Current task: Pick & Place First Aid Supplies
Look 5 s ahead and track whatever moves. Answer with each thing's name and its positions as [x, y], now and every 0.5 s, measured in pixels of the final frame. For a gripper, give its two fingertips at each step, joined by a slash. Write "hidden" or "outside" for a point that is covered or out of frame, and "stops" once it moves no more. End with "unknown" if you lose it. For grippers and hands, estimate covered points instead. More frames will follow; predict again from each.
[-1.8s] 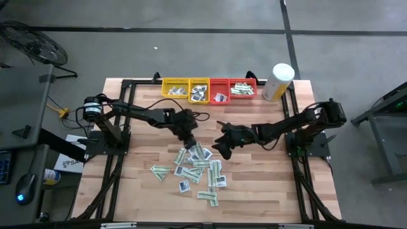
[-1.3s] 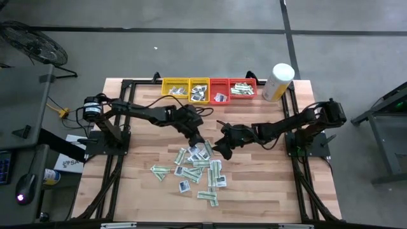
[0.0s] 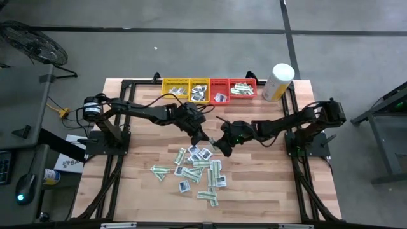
green and white wrapped bandage: [214, 144] [219, 132] hidden hidden hidden hidden hidden [244, 85] stops
robot's left gripper: [209, 140]/[209, 140] [202, 132]/[204, 135] [202, 131]/[204, 134] [202, 129]/[204, 132] [201, 129]/[204, 132] [195, 134]/[198, 138] [188, 142]/[190, 146] [189, 145]/[191, 150] [188, 150]/[190, 154] stops
robot's right gripper: [213, 144]/[213, 144] [217, 134]/[217, 134] [233, 102]/[233, 102] [243, 89]/[243, 89] [245, 85]/[246, 84] [241, 93]/[243, 86] [230, 113]/[233, 106] [225, 128]/[228, 122] [209, 141]/[209, 140] [198, 149]/[198, 149] [199, 153]/[199, 153]

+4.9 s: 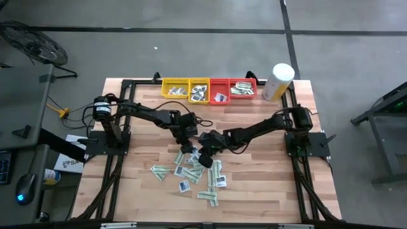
blue and white square packet: [193, 150] [193, 150] [193, 150] [193, 150] [193, 150] [193, 150] [193, 150] [194, 149] [196, 145] [199, 131] [201, 117]
robot's left gripper: [188, 151]/[190, 155] [188, 151]/[190, 155] [188, 151]/[190, 155] [188, 151]/[190, 155] [189, 151]/[190, 155] [189, 152]/[191, 156] [190, 151]/[191, 153] [190, 151]/[190, 151] [191, 151]/[191, 151] [195, 132]/[195, 132] [200, 116]/[200, 116]
robot's right gripper: [199, 152]/[199, 152] [197, 156]/[197, 156] [199, 154]/[199, 154] [199, 153]/[199, 153] [198, 154]/[198, 154] [197, 152]/[197, 152] [197, 152]/[197, 152] [197, 151]/[197, 151] [208, 139]/[208, 139] [211, 132]/[211, 132] [206, 124]/[208, 119]

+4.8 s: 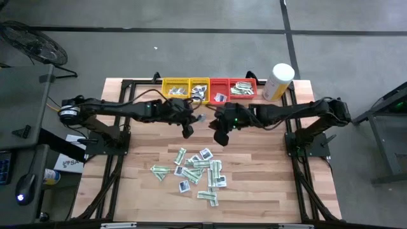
blue and white square packet: [201, 118] [202, 115] [203, 113] [204, 114] [205, 115] [207, 113] [216, 99] hidden hidden hidden hidden
robot's left gripper: [198, 120]/[198, 120] [200, 116]/[200, 116] [202, 115]/[202, 115] [203, 117]/[203, 117] [203, 117]/[203, 117] [201, 113]/[202, 117] [192, 102]/[195, 109] [190, 101]/[195, 108] [188, 104]/[192, 110] [187, 104]/[192, 111] [185, 110]/[189, 117]
robot's right gripper: [209, 127]/[210, 125] [205, 119]/[209, 112] [206, 113]/[210, 106] [204, 115]/[206, 110] [204, 115]/[204, 115] [205, 114]/[205, 114] [216, 98]/[216, 98] [220, 90]/[220, 90] [219, 89]/[219, 89] [218, 90]/[221, 89] [213, 91]/[217, 89]

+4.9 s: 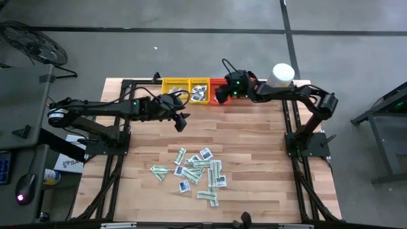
robot's left gripper: [185, 108]/[190, 114] [181, 125]/[184, 131] [177, 139]/[177, 146] [180, 145]/[178, 153] [181, 146]/[179, 153] [182, 149]/[181, 154] [182, 145]/[181, 152] [186, 148]/[182, 156] [187, 148]/[183, 155] [188, 150]/[183, 156] [186, 152]/[182, 158]
robot's right gripper: [215, 89]/[218, 87] [210, 104]/[213, 101] [206, 122]/[209, 118] [205, 130]/[208, 126] [205, 134]/[208, 130] stops

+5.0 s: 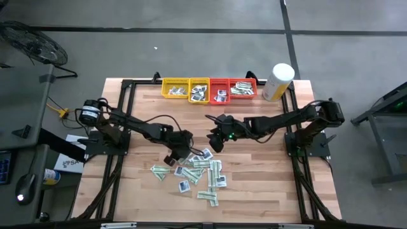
green and white wrapped bandage: [184, 157] [185, 156] [188, 151] [196, 142] [204, 133] [207, 129] [207, 129] [207, 128] hidden hidden hidden
robot's left gripper: [186, 152]/[182, 158] [183, 154]/[182, 157] [185, 149]/[185, 149] [200, 136]/[200, 137] [205, 126]/[205, 126] [204, 125]/[204, 125] [204, 125]/[204, 125] [204, 125]/[204, 125] [201, 115]/[202, 119] [189, 107]/[192, 113] [190, 109]/[193, 115]
robot's right gripper: [207, 136]/[210, 132] [208, 139]/[211, 135] [207, 140]/[210, 135] [204, 137]/[207, 132] [206, 137]/[209, 132] [207, 136]/[209, 131] [206, 132]/[208, 128] [207, 131]/[207, 131] [210, 129]/[210, 129] [227, 116]/[227, 116] [242, 96]/[242, 96]

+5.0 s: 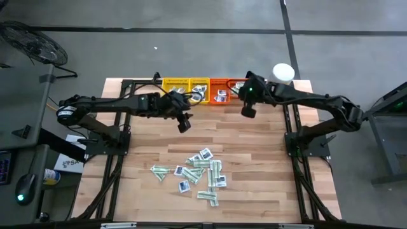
robot's left gripper: [190, 109]/[193, 115] [193, 108]/[196, 113] [190, 112]/[193, 116] [188, 114]/[191, 118] [185, 116]/[188, 121] [181, 130]/[182, 135] [161, 144]/[163, 149] [153, 160]/[156, 164] [147, 163]/[151, 167] stops
robot's right gripper: [242, 96]/[242, 96] [244, 88]/[244, 88] [245, 86]/[245, 85] [245, 85]/[246, 79] [244, 85]/[246, 79] [229, 110]/[231, 104] [226, 121]/[229, 116] [225, 123]/[229, 119] [223, 132]/[227, 127] [219, 139]/[223, 135] [219, 144]/[222, 139]

